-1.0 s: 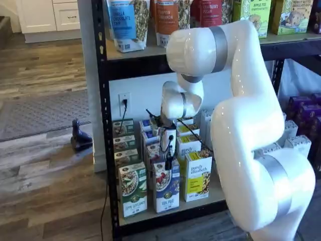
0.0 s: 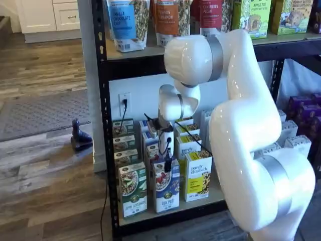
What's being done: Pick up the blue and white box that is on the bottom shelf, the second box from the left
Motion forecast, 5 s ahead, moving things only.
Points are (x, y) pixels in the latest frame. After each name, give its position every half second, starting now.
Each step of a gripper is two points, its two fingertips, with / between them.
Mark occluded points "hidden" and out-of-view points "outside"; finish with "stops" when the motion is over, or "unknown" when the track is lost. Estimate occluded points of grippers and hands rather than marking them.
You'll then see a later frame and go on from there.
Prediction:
robot gripper: (168, 172)/(165, 160) (168, 174)/(165, 162) (169, 175)/(166, 163) (168, 178)/(165, 166) (168, 180)/(165, 168) (170, 181)/(167, 169) (169, 181)/(167, 169) (168, 181)/(167, 172) (168, 182)/(167, 175) stops

